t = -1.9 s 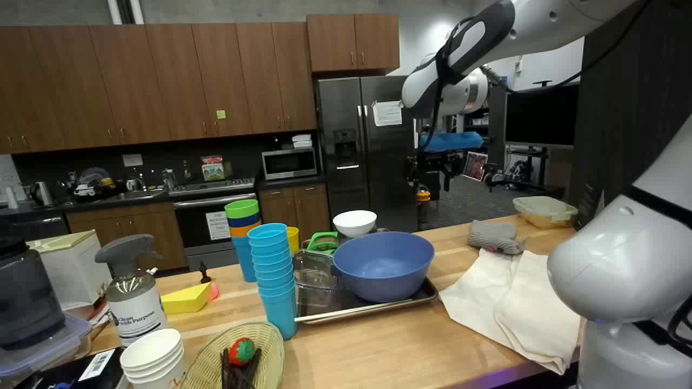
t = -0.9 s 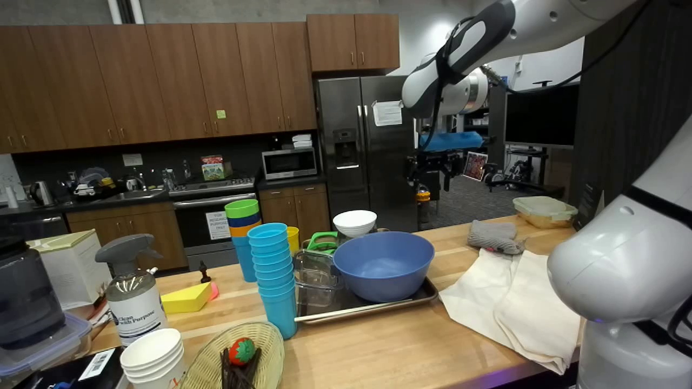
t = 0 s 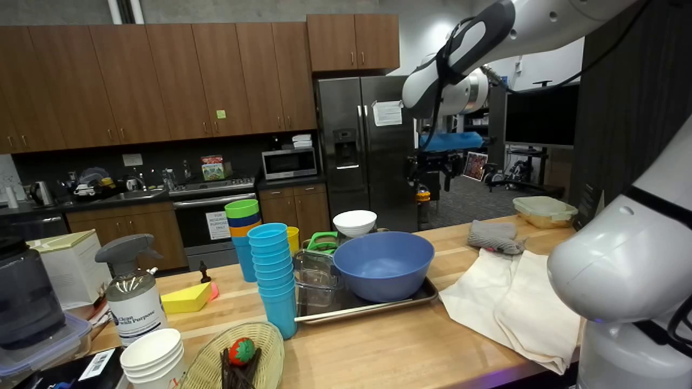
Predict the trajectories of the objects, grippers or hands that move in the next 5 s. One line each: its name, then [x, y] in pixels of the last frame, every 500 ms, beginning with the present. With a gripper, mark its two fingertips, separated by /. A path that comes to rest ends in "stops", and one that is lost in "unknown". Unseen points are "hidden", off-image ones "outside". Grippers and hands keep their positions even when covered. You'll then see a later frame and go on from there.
gripper: [446, 192]/[416, 195] [447, 200]/[415, 200] [452, 202]/[418, 202] [455, 199]/[421, 201] [455, 198]/[421, 201] [453, 198]/[420, 200] [453, 202]/[420, 203] stops

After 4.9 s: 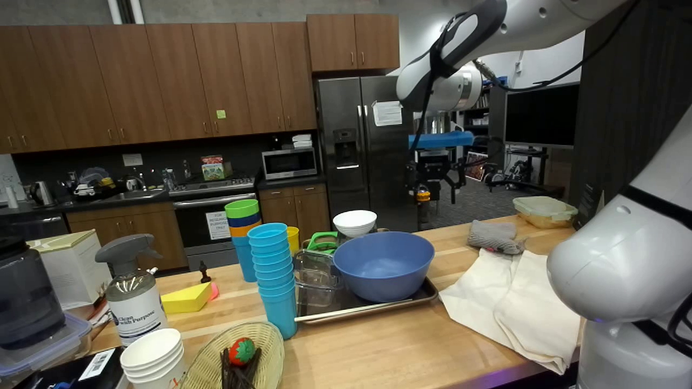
gripper: [452, 205]/[417, 206] [452, 207]/[417, 208] [454, 203]/[420, 205] [446, 202]/[413, 200] [439, 201]/[408, 197] [438, 203]/[406, 203] [451, 203]/[423, 209] [459, 200]/[437, 211] [459, 200]/[437, 211] [459, 201]/[438, 212] [466, 198]/[451, 212]

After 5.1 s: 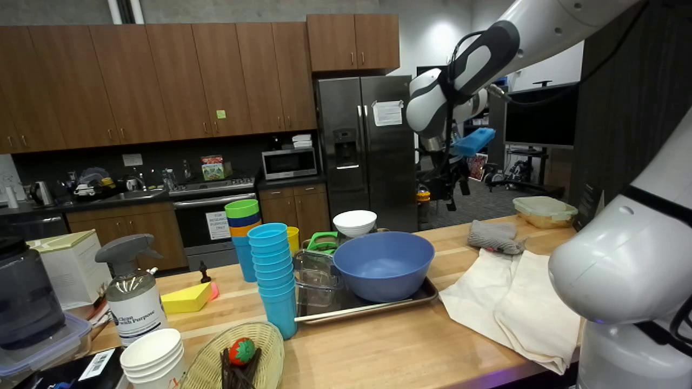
gripper: [467, 196]/[454, 211] [465, 195]/[452, 210] [462, 199]/[444, 212] [455, 202]/[430, 210] [453, 201]/[427, 209] [453, 201]/[427, 209] [453, 201]/[427, 209] [445, 198]/[423, 207] [436, 197]/[421, 207] [420, 196]/[413, 207] [412, 204]/[411, 209]

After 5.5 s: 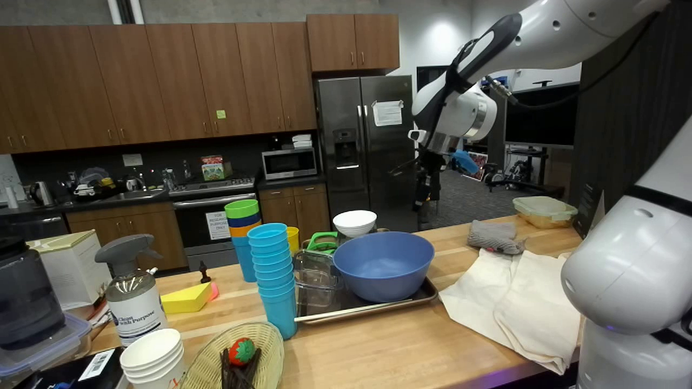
gripper: [415, 208]/[415, 213] [415, 207]/[415, 214] [418, 208]/[419, 218] [419, 210]/[420, 219] [419, 211]/[418, 219] [419, 211]/[418, 219] [419, 211]/[418, 219] [419, 212]/[417, 220] [417, 210]/[403, 215] [416, 212]/[393, 212] [418, 220]/[390, 215]

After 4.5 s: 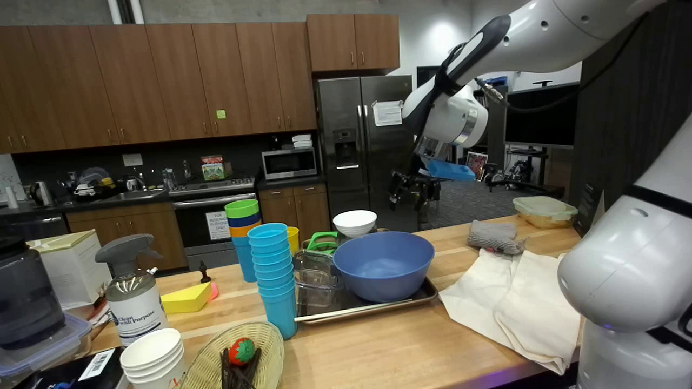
gripper: [416, 213]/[393, 212] [418, 220]/[390, 215] [417, 222]/[388, 215] [416, 221]/[387, 214] [425, 228]/[397, 226] [444, 226]/[422, 233] [450, 222]/[433, 234] stops

